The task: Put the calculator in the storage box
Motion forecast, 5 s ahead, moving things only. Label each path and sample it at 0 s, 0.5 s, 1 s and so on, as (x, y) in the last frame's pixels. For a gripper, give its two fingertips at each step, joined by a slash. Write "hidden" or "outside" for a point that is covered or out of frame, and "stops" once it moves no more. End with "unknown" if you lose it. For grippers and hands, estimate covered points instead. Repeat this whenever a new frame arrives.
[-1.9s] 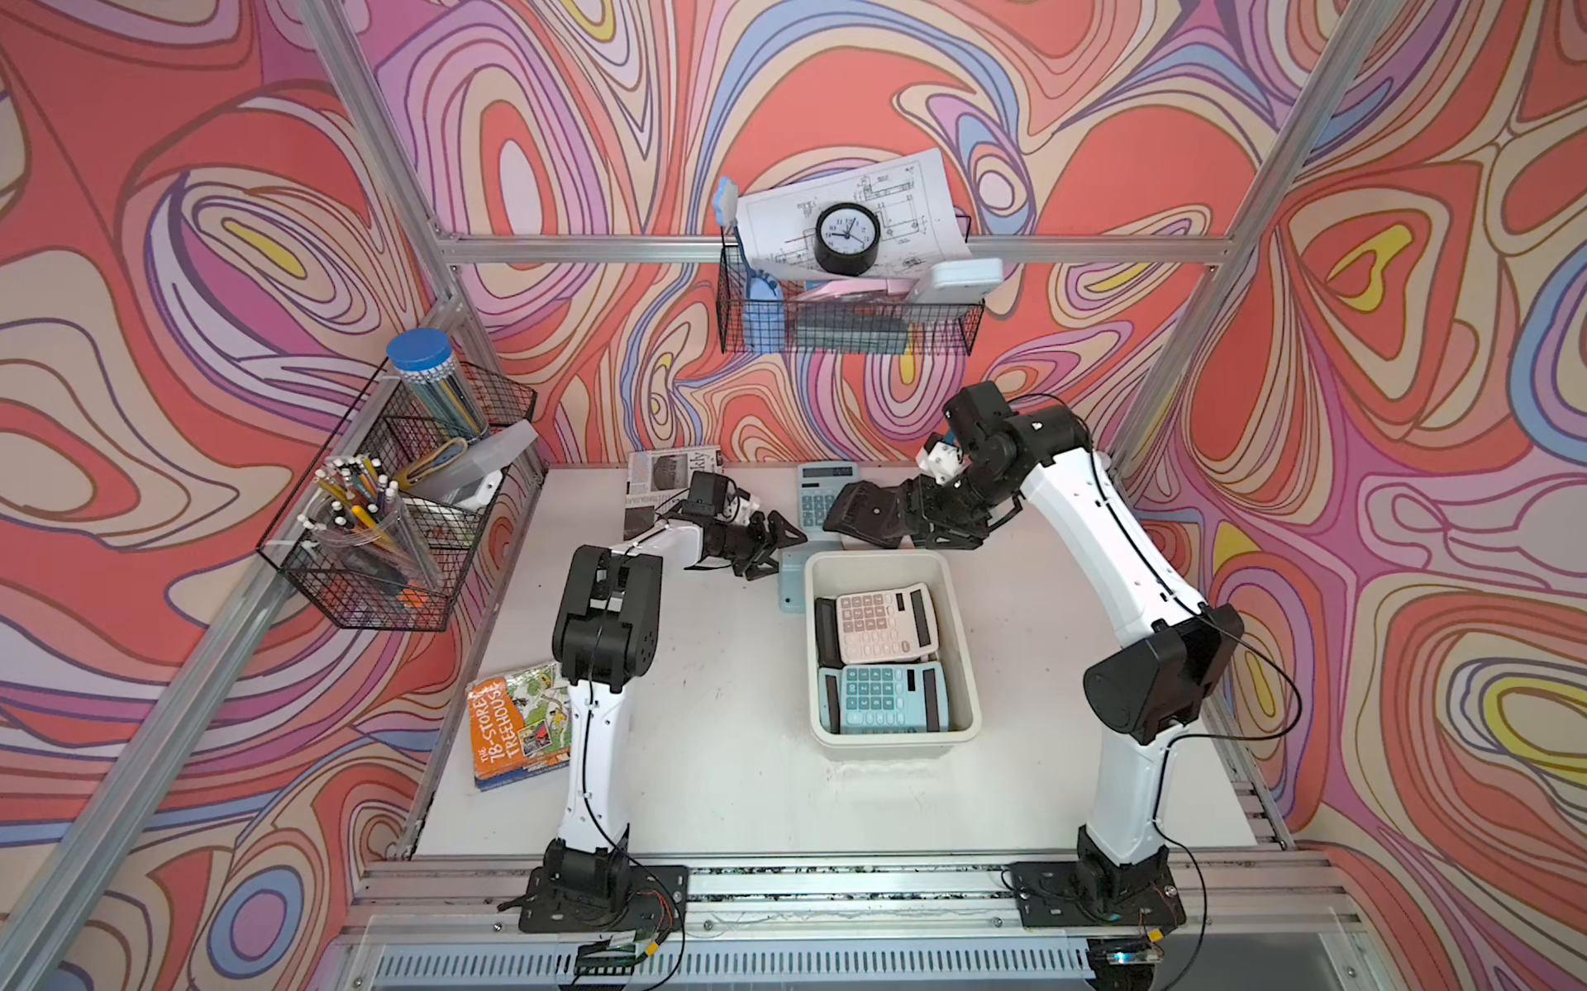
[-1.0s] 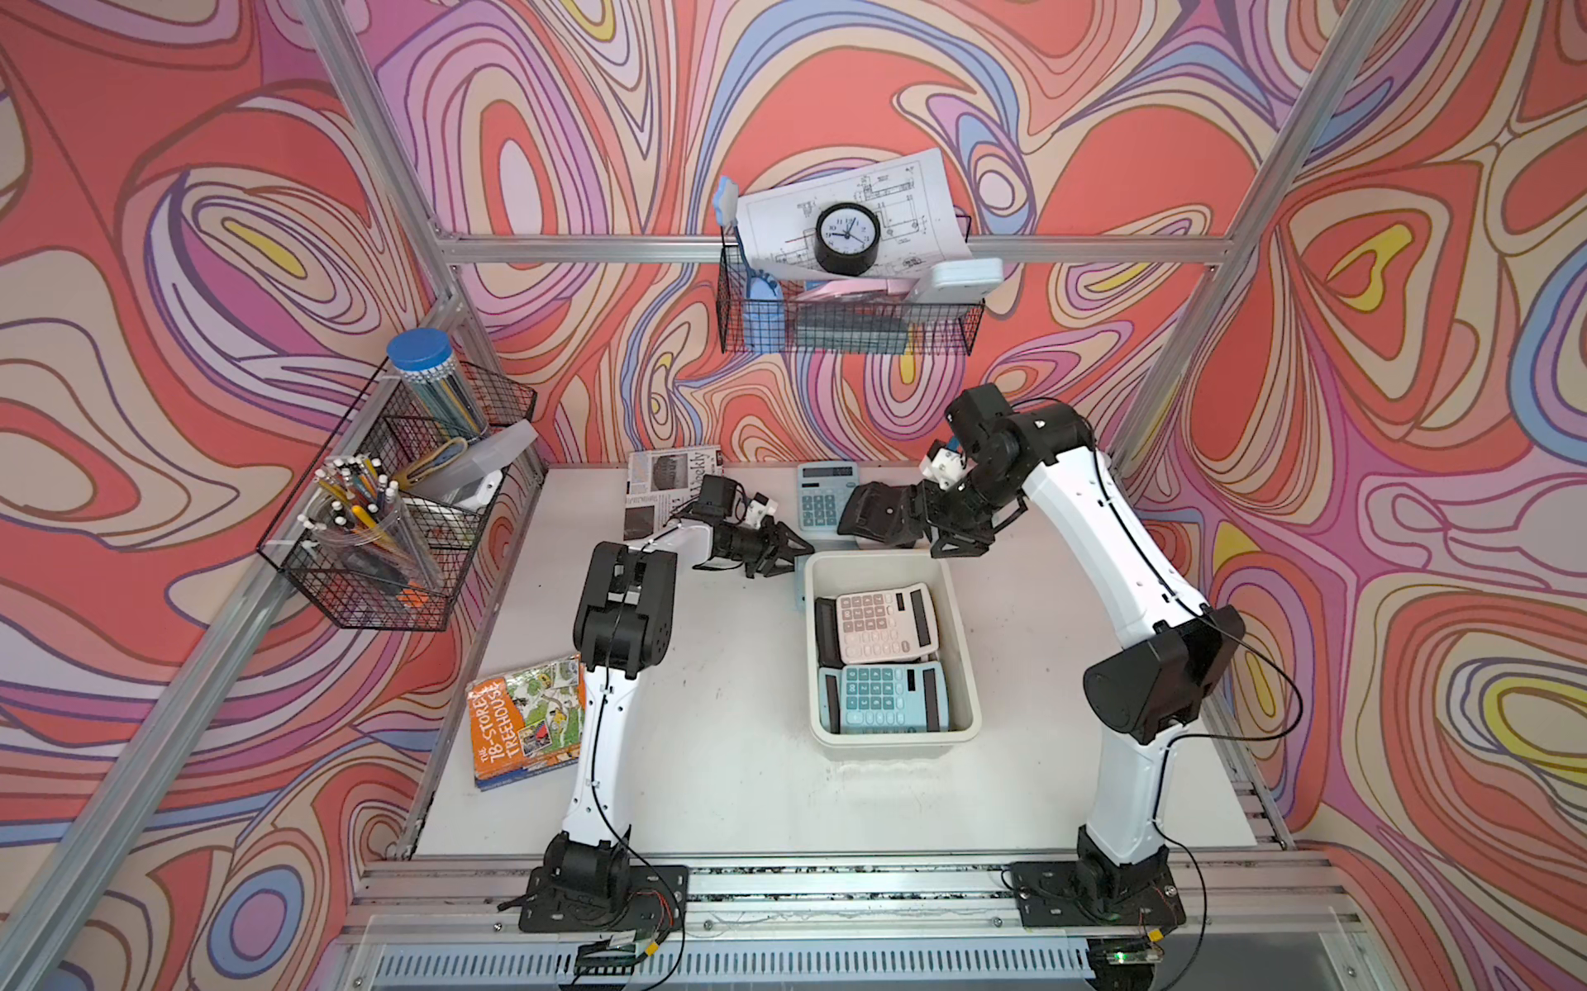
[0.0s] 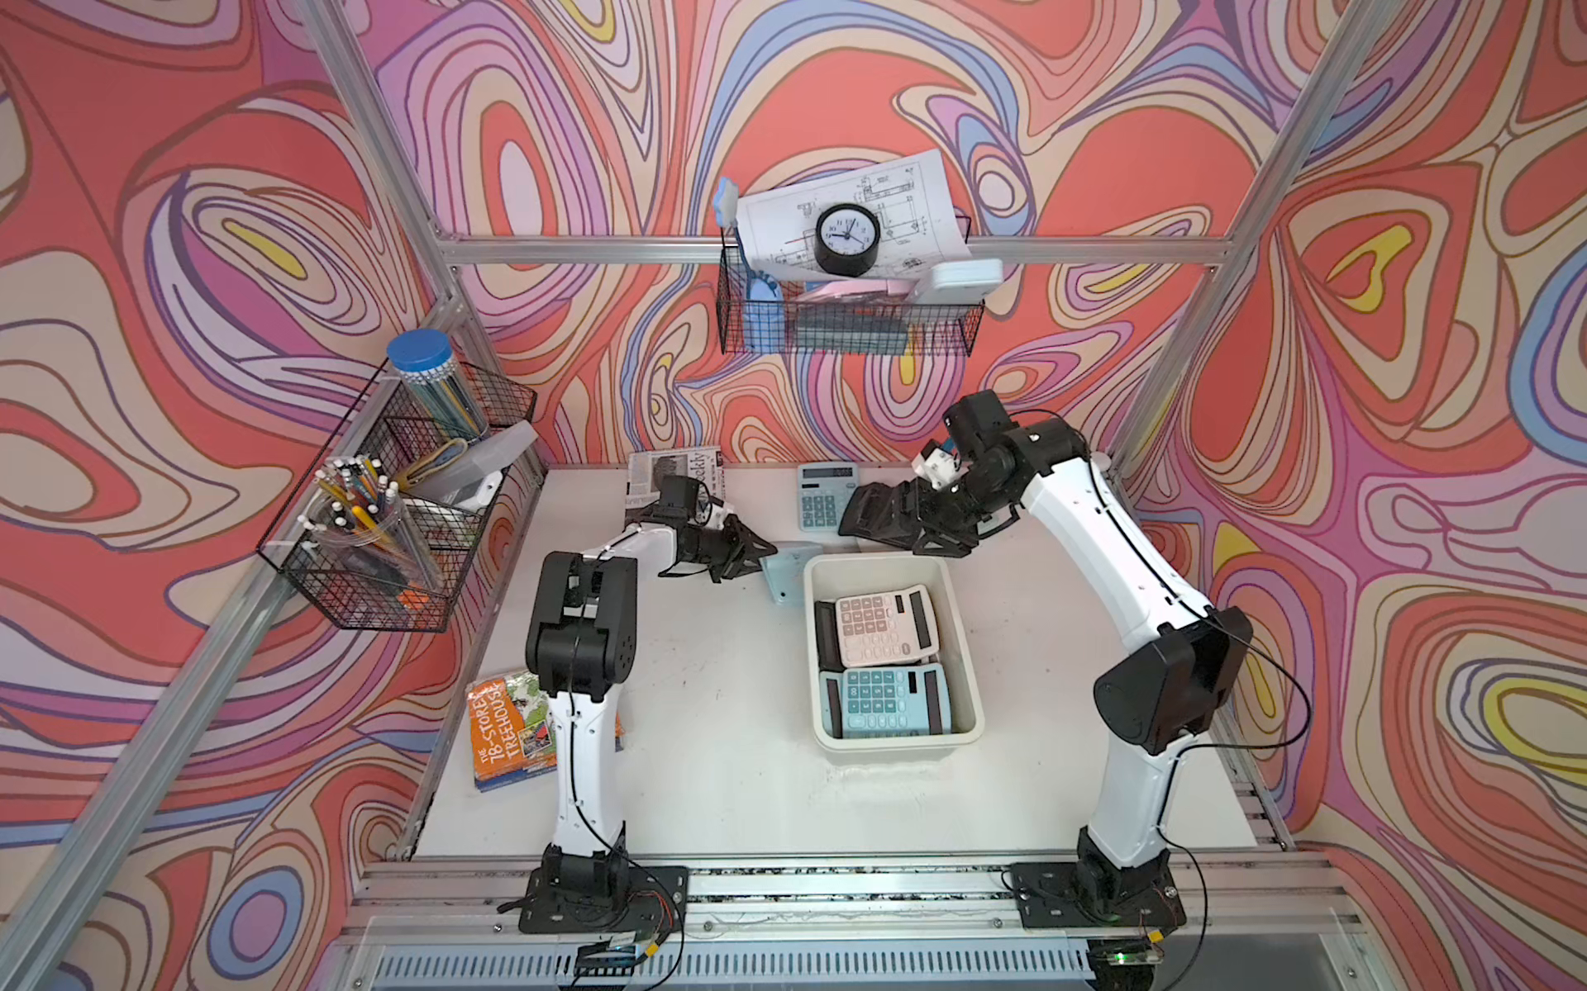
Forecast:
light blue calculator: (796, 577) (766, 565) (750, 567) (742, 555) (738, 549) (741, 562) (749, 567) (828, 535) (850, 566) (871, 596) (876, 607)
left gripper: (779, 548)/(766, 562) (754, 530)/(741, 543) (739, 530)/(727, 543) (729, 522)/(718, 539) (723, 516)/(713, 536) (722, 520)/(712, 538) (727, 481)/(707, 540) (719, 441)/(702, 518) (736, 459)/(713, 532) (753, 477)/(724, 547) (757, 488)/(727, 558)
right gripper: (900, 513)/(915, 550) (865, 500)/(878, 538) (824, 511)/(845, 529) (774, 554)/(798, 575) (756, 571)/(787, 593) (766, 565)/(789, 587) (771, 567)/(791, 585) (858, 518)/(856, 533) (881, 543)/(877, 557) (903, 567)/(898, 582) (910, 569)/(911, 584)

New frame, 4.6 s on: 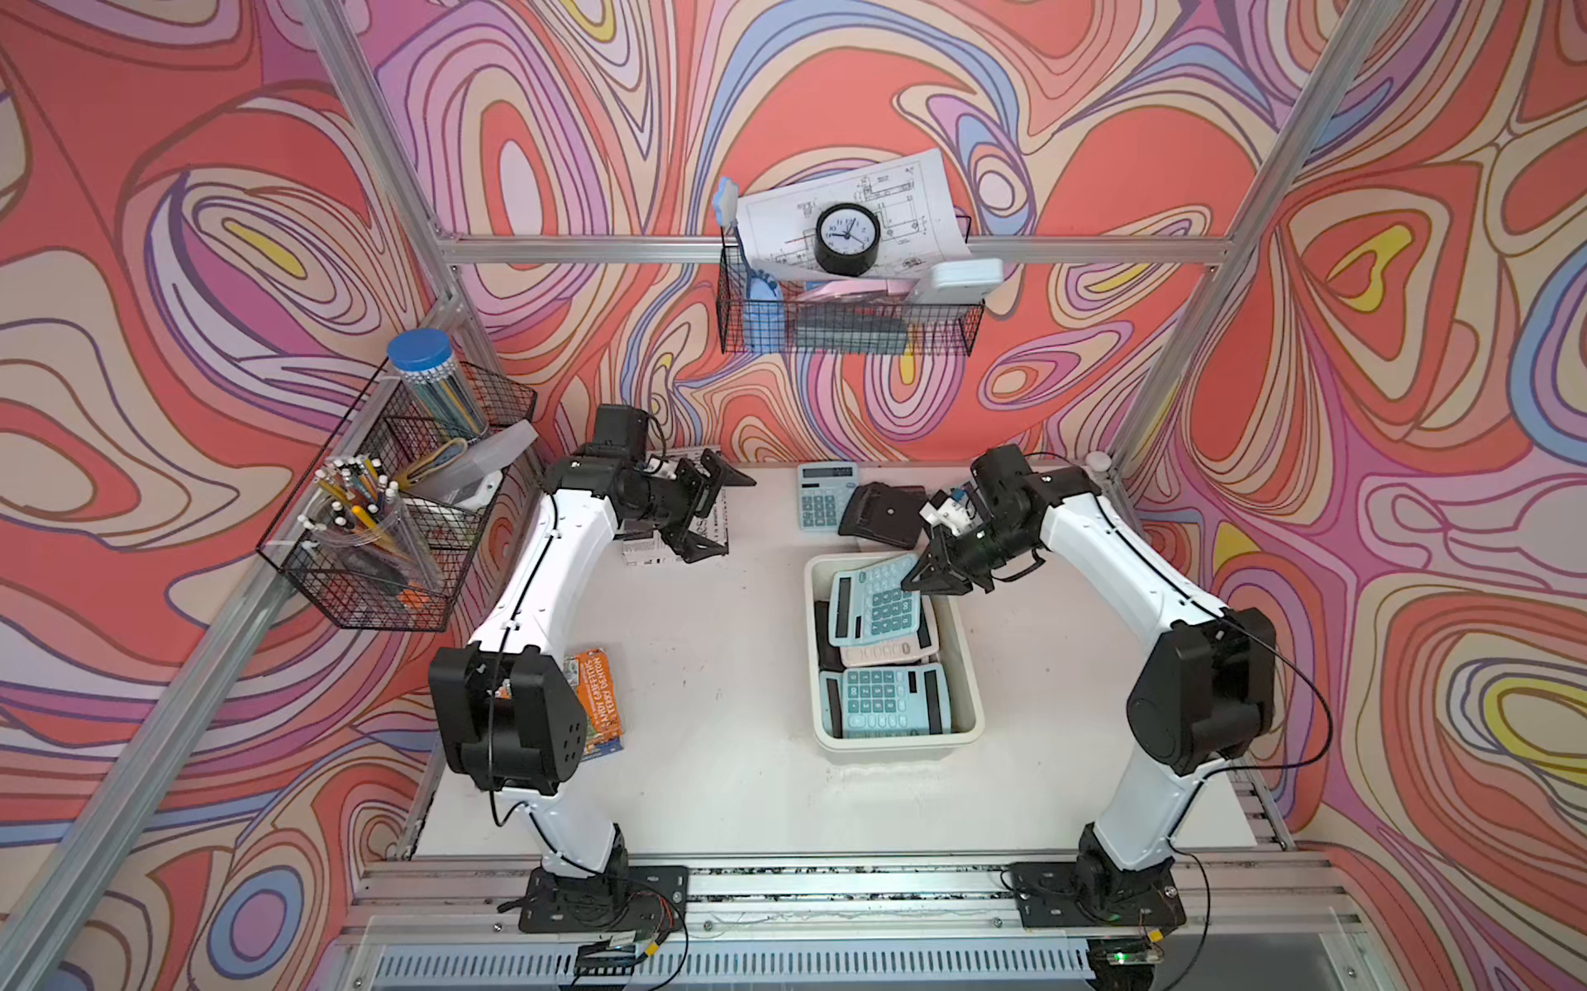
left gripper: (756, 481)/(727, 550) (757, 490)/(727, 560) (758, 500)/(728, 569) (760, 512)/(731, 581) (766, 528)/(737, 597) (766, 530)/(737, 597) (770, 525)/(740, 592) (801, 493)/(768, 556) (834, 483)/(806, 541) (840, 499)/(808, 549) (838, 516)/(803, 566)
right gripper: (908, 572)/(903, 587) (911, 568)/(913, 583) (915, 563)/(924, 578) (906, 567)/(921, 580) (860, 603)/(877, 607) (853, 635)/(871, 637) (845, 621)/(861, 625) (919, 512)/(929, 536) (934, 509)/(958, 532) (929, 515)/(947, 545) (922, 514)/(937, 547)

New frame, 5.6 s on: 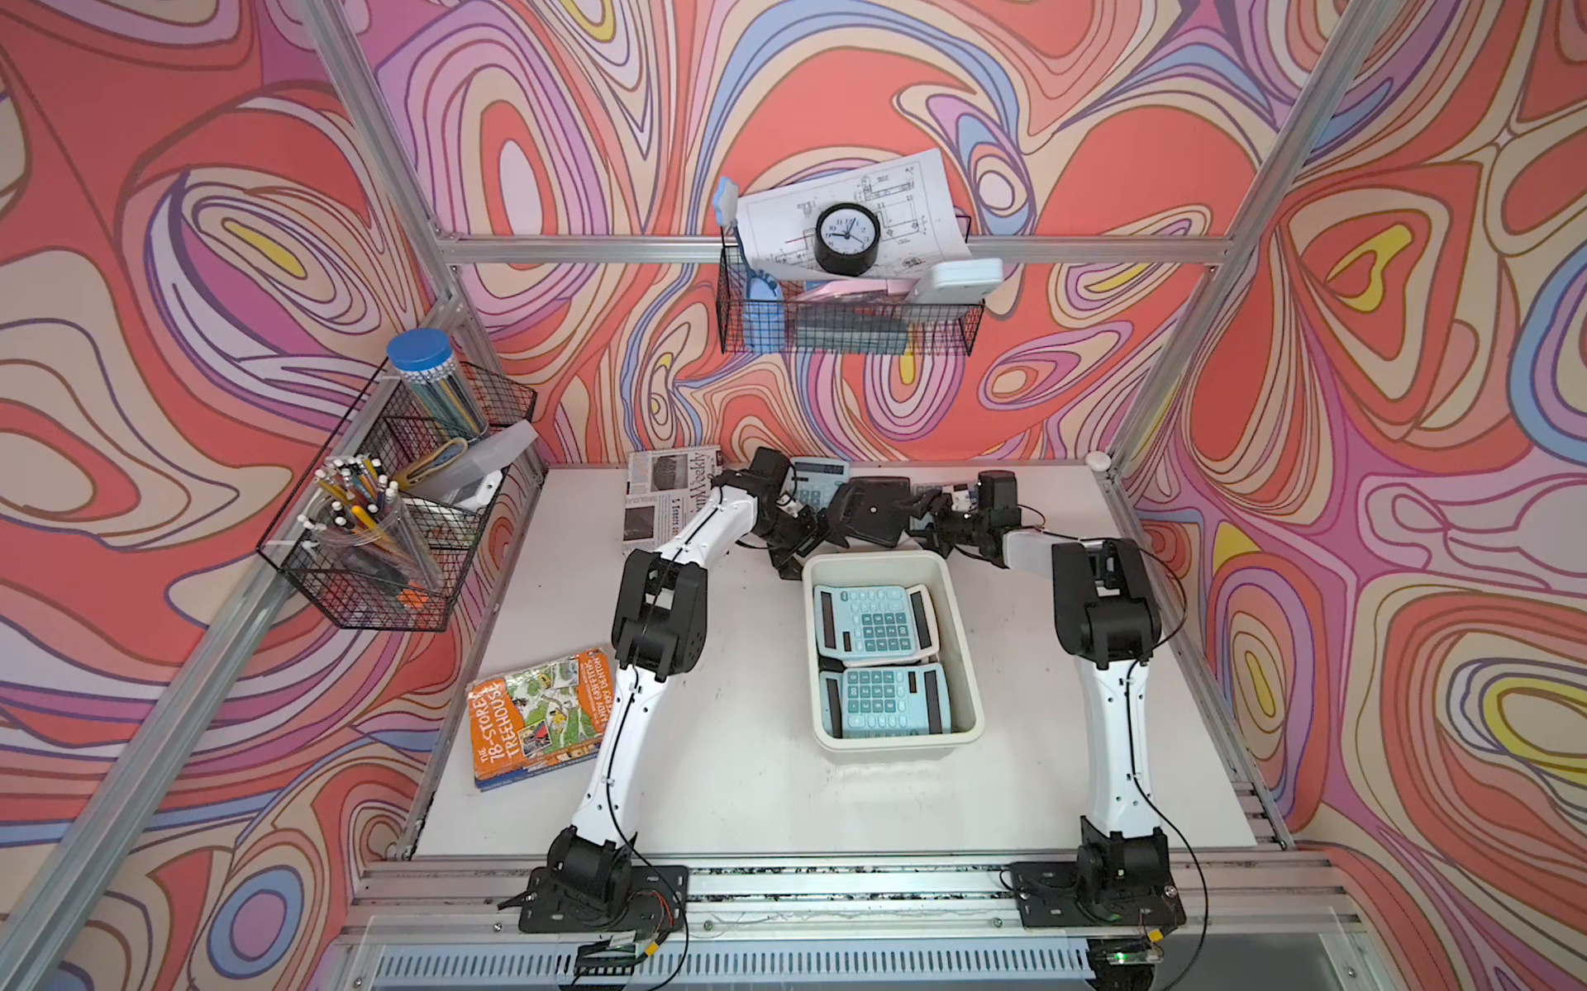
black calculator: (865, 515) (858, 515) (856, 518) (856, 518) (856, 518) (858, 520) (860, 520) (850, 515) (832, 500) (814, 483) (806, 495)
left gripper: (831, 525)/(801, 577) (816, 513)/(784, 560) (813, 510)/(781, 555) (819, 515)/(789, 563) (825, 524)/(803, 573) (833, 517)/(814, 555) (835, 512)/(819, 543) (832, 504)/(820, 528) (822, 486)/(812, 506) (798, 463)/(791, 483) (783, 468)/(775, 491)
right gripper: (908, 513)/(920, 540) (908, 498)/(920, 530) (945, 481)/(957, 513) (912, 516)/(920, 545) (907, 519)/(909, 545) (905, 522)/(916, 546) (907, 517)/(931, 551) (910, 510)/(942, 548) (908, 497)/(945, 534) (879, 486)/(914, 516) (828, 503)/(847, 536)

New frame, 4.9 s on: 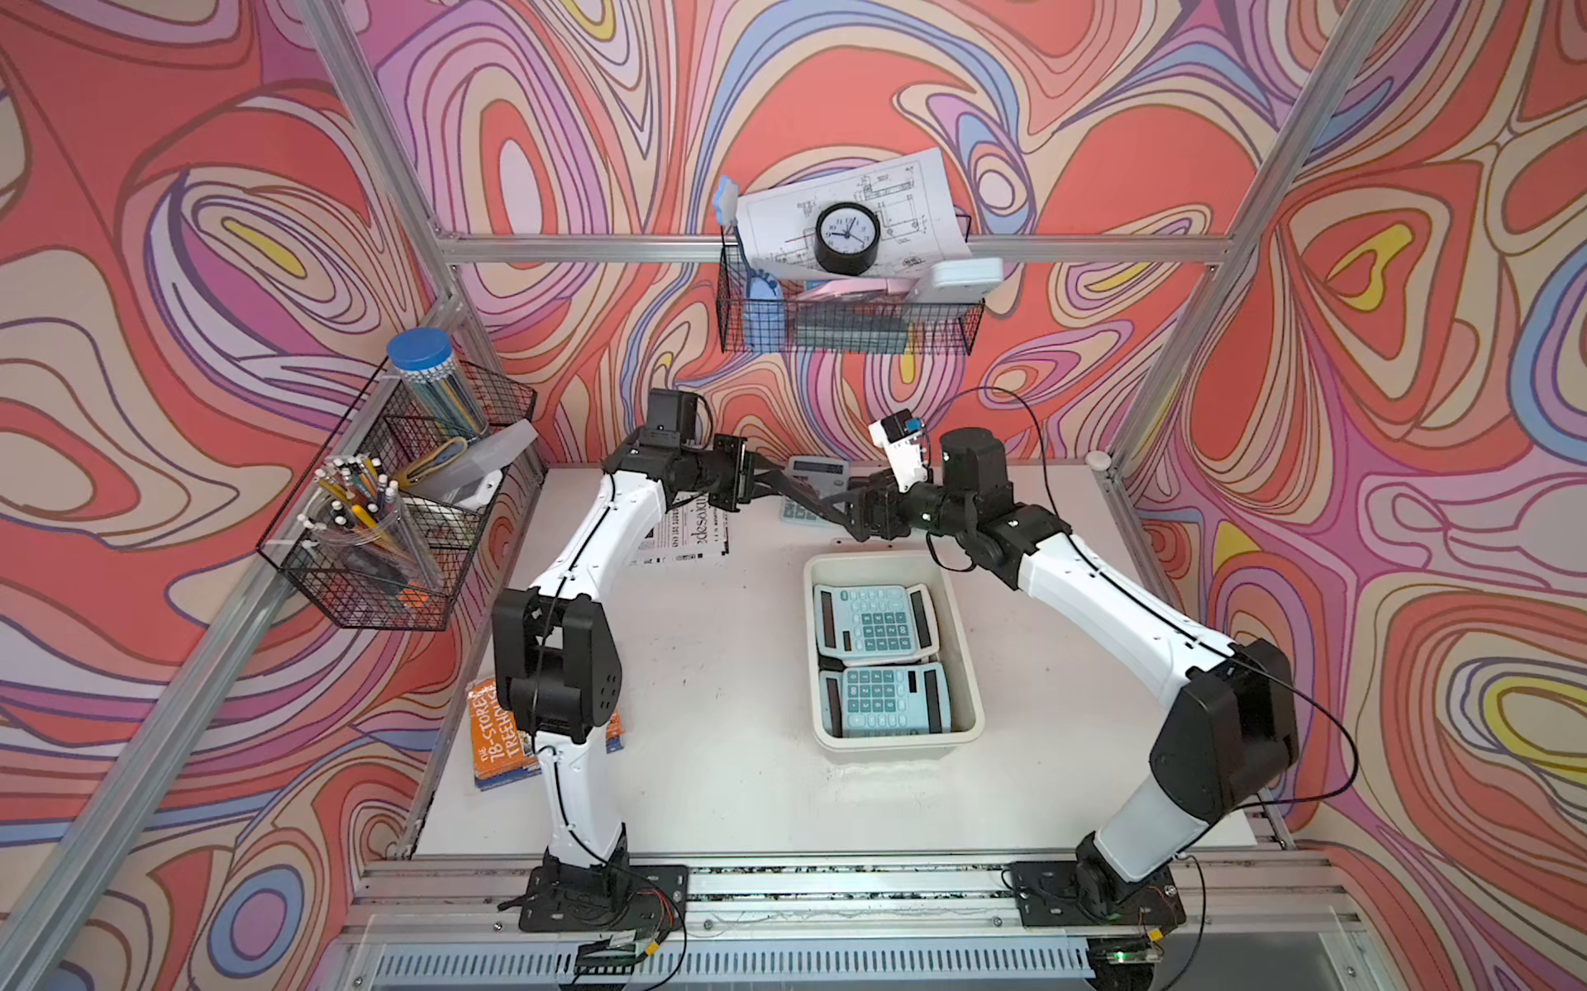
black calculator: (808, 495) (800, 494) (792, 493) (789, 495) (789, 505) (801, 503) (856, 501) (879, 582) (885, 654) (885, 682) (882, 684)
left gripper: (784, 468)/(776, 491) (782, 467)/(773, 491) (777, 464)/(769, 491) (776, 466)/(769, 493) (776, 463)/(764, 500) (749, 400)/(742, 484) (737, 429)/(727, 508) (744, 470)/(727, 543) (758, 485)/(736, 559) stops
right gripper: (833, 500)/(850, 533) (813, 511)/(839, 544) (808, 518)/(835, 550) (806, 513)/(817, 534) (815, 513)/(823, 535) (835, 517)/(837, 537) (884, 504)/(884, 524) (913, 568)/(913, 586) (924, 630)/(924, 647) (920, 660)/(925, 675) (913, 653)/(920, 671)

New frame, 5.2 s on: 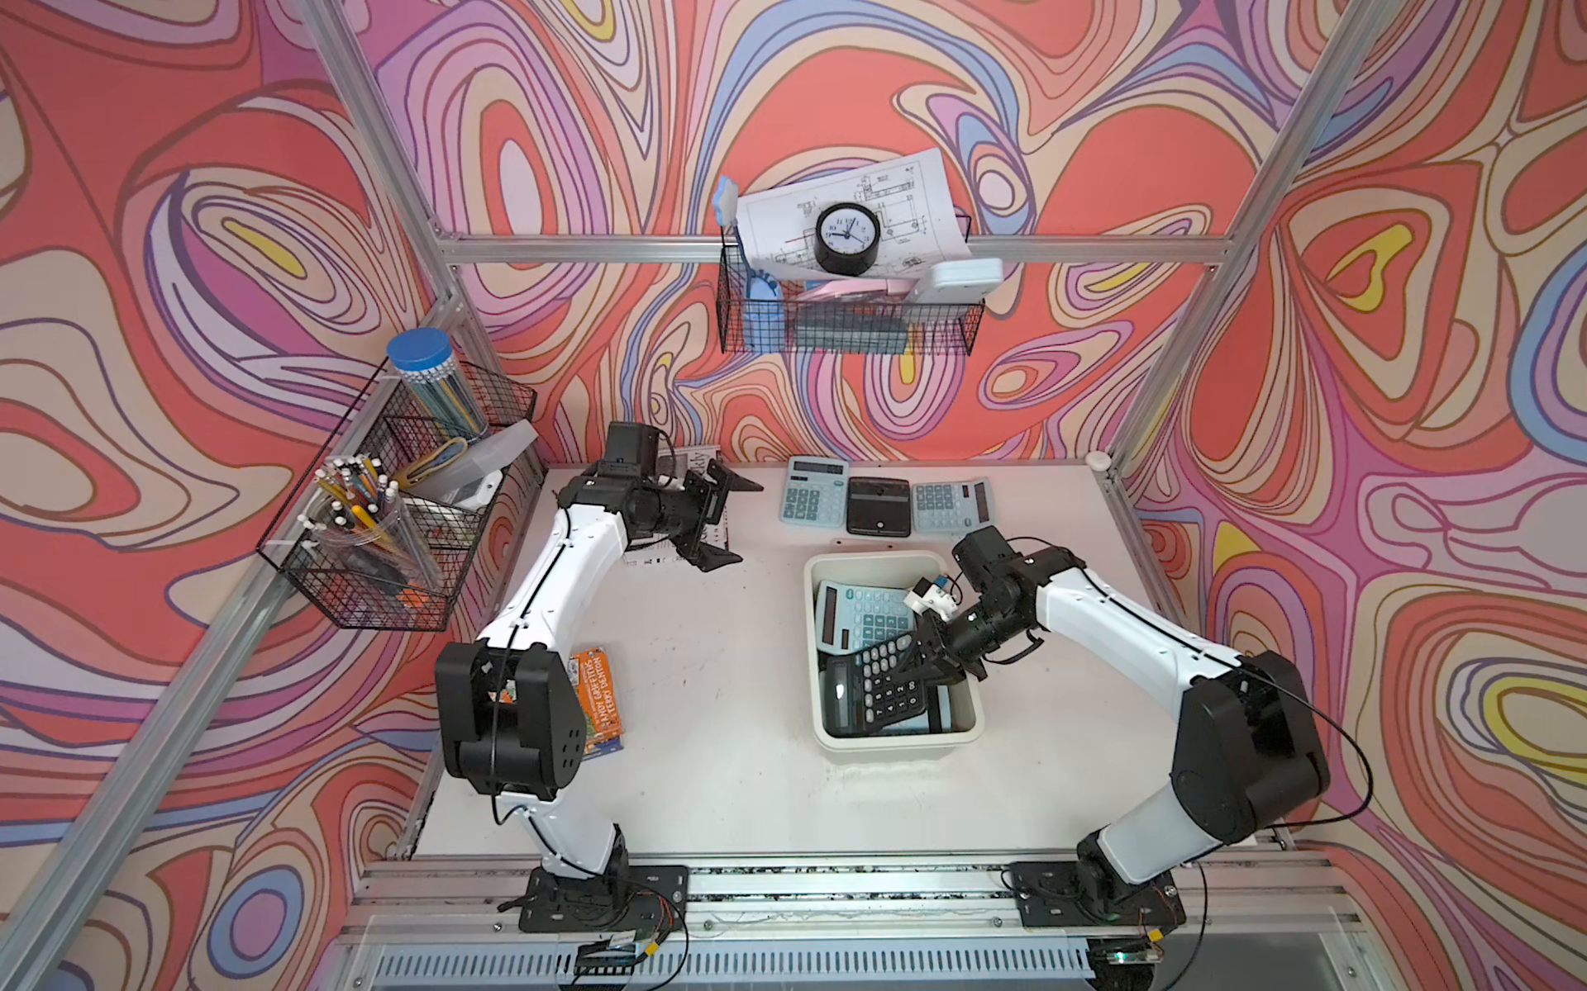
light blue calculator: (870, 619) (870, 619) (870, 622) (870, 622) (870, 622) (860, 622) (861, 622) (863, 622) (855, 622) (837, 626) (831, 628)
black calculator: (880, 684) (878, 684) (878, 690) (885, 699) (883, 699) (865, 701) (865, 701) (863, 699) (859, 700) (842, 705) (833, 707)
white storage box: (893, 654) (893, 654) (893, 654) (893, 654) (893, 654) (875, 657) (875, 657) (875, 657) (870, 657) (852, 659) (842, 661)
left gripper: (764, 488)/(741, 560) (764, 491)/(744, 562) (769, 499)/(747, 570) (781, 515)/(754, 582) (779, 524)/(752, 590) (780, 527)/(749, 596) (784, 534)/(751, 600) (793, 537)/(753, 598) (811, 559)/(757, 608) (807, 577)/(752, 627) (794, 554)/(749, 611)
right gripper: (910, 649)/(917, 669) (893, 644)/(905, 666) (890, 643)/(917, 660) (895, 652)/(923, 661) (885, 672)/(904, 686) (868, 676)/(885, 691) (863, 667)/(882, 680) (870, 615)/(894, 623) (912, 598)/(940, 611) (897, 608)/(925, 623) (904, 576)/(939, 596)

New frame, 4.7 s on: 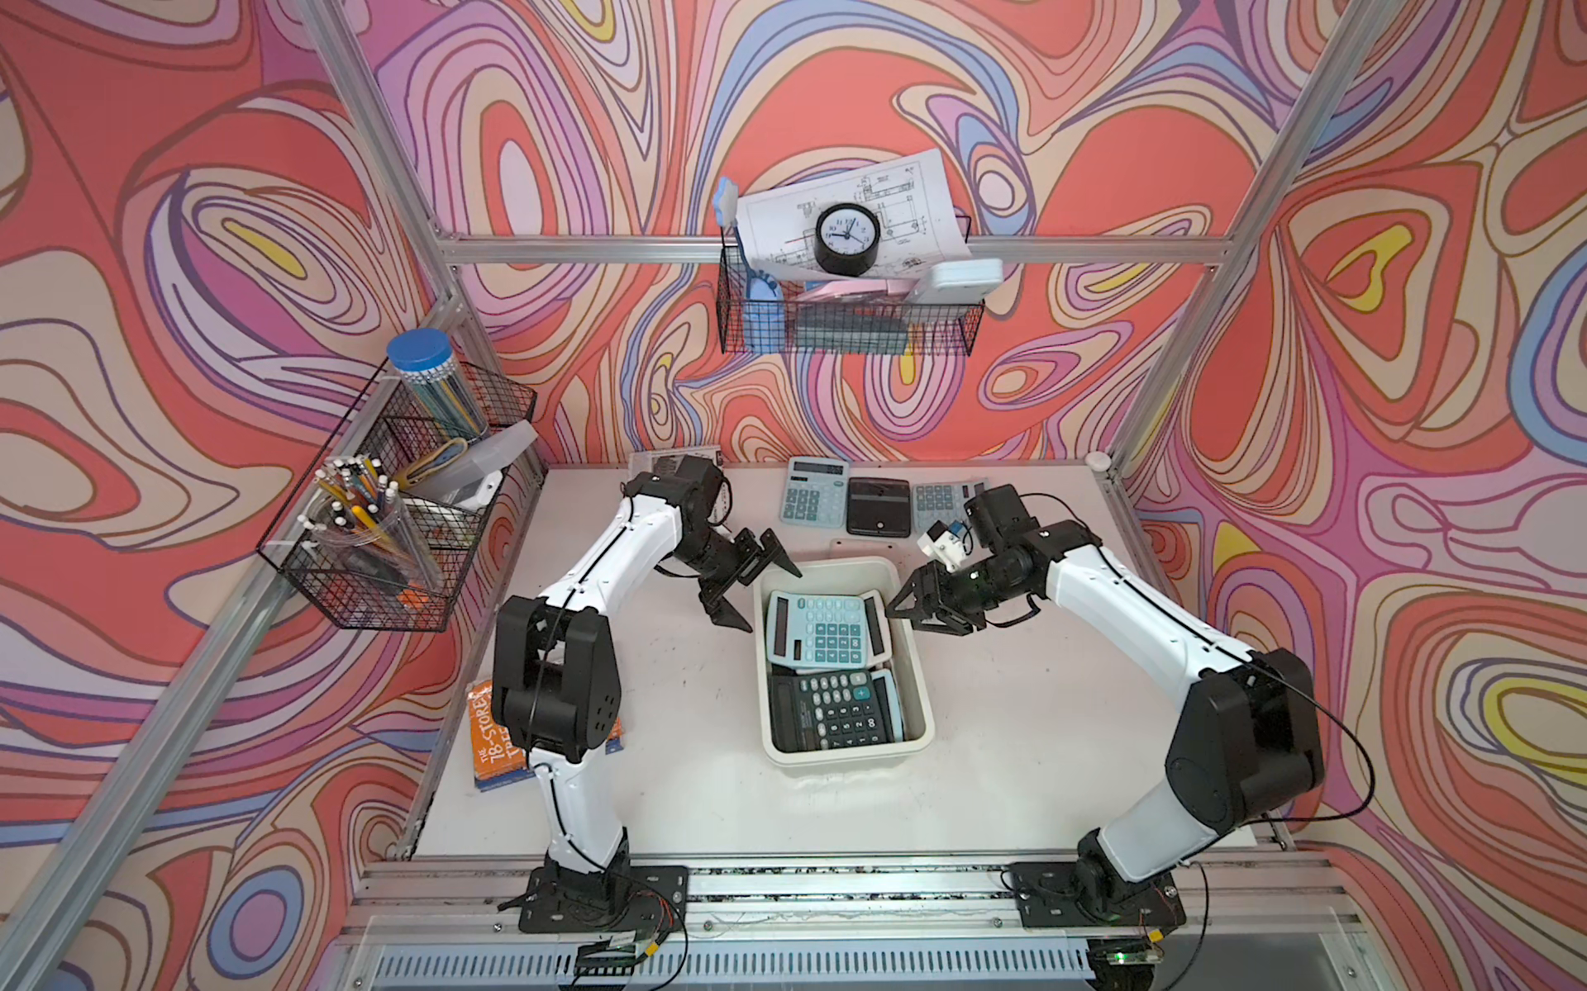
light blue calculator: (950, 508) (950, 508) (950, 508) (950, 508) (950, 508) (950, 508) (964, 516) (969, 494) (920, 528) (858, 577) (853, 592)
left gripper: (801, 575)/(751, 629) (790, 541)/(747, 598) (780, 511)/(741, 569) (783, 502)/(741, 554) (781, 495)/(739, 548) (779, 489)/(737, 541) (773, 490)/(726, 540) (771, 502)/(724, 552) (770, 510)/(723, 560) (769, 515)/(722, 567) (773, 526)/(726, 578)
right gripper: (888, 609)/(915, 624) (914, 554)/(955, 578) (949, 499)/(995, 530) (986, 485)/(1017, 518) (979, 494)/(1004, 519) (973, 504)/(992, 520) (990, 515)/(1003, 528) (996, 494)/(1007, 508) (949, 520)/(957, 535) (890, 560)/(895, 575) (882, 573)/(888, 590)

